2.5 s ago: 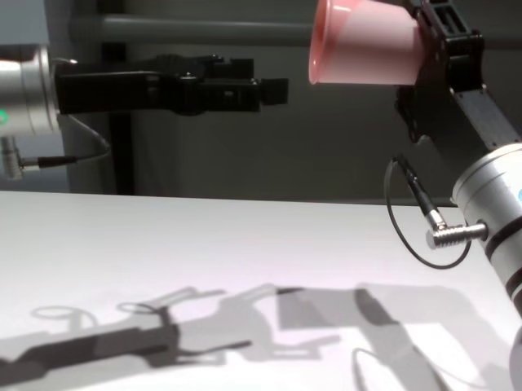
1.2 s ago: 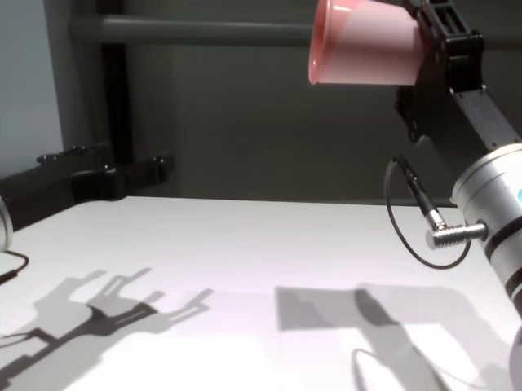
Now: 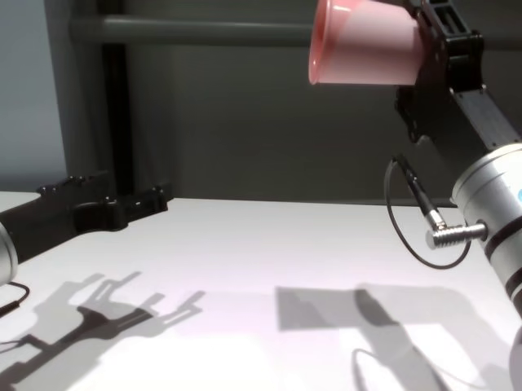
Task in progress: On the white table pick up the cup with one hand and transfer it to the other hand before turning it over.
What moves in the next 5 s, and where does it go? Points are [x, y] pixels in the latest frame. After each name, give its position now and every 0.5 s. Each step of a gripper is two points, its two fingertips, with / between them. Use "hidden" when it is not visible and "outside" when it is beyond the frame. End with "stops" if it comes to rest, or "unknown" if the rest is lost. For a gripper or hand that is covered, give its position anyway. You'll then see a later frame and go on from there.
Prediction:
pink plastic cup: [366, 42] [416, 43] [467, 45] [447, 52] [427, 59] [407, 67] [384, 123] [360, 181] [328, 225] [315, 255] [305, 281]
robot's right gripper: outside/[399, 60] outside/[432, 57] outside/[509, 45] outside outside [404, 7]/[453, 19] [368, 73]/[417, 73] [335, 139]/[383, 134] [296, 193]/[342, 181] [277, 230]/[322, 213] [274, 244]/[319, 226]

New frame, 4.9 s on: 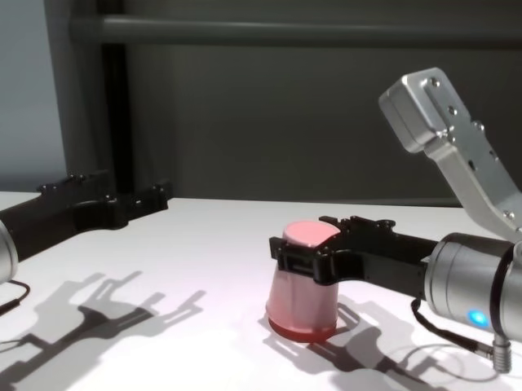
pink plastic cup: [304, 279] [307, 288] [308, 290] stops
robot's right gripper: [274, 242]/[319, 225] [275, 251]/[320, 234] [275, 258]/[321, 239] [271, 262]/[327, 239] [269, 261]/[329, 237] [268, 256]/[328, 232] [268, 217]/[328, 193] [293, 156]/[356, 134] [350, 133]/[415, 113] [396, 165]/[461, 149] [409, 205]/[473, 192]

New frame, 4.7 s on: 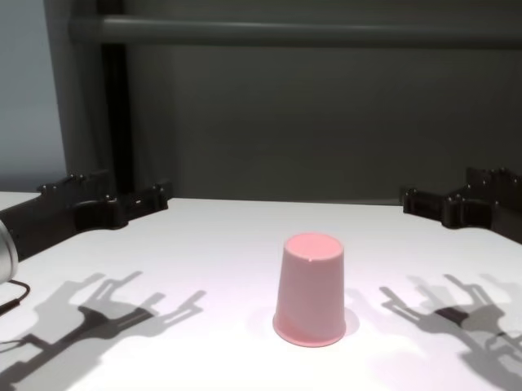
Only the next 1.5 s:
robot's right gripper: [405, 183]/[469, 168] [410, 214]/[475, 201] [410, 220]/[474, 208] [409, 218]/[473, 206]

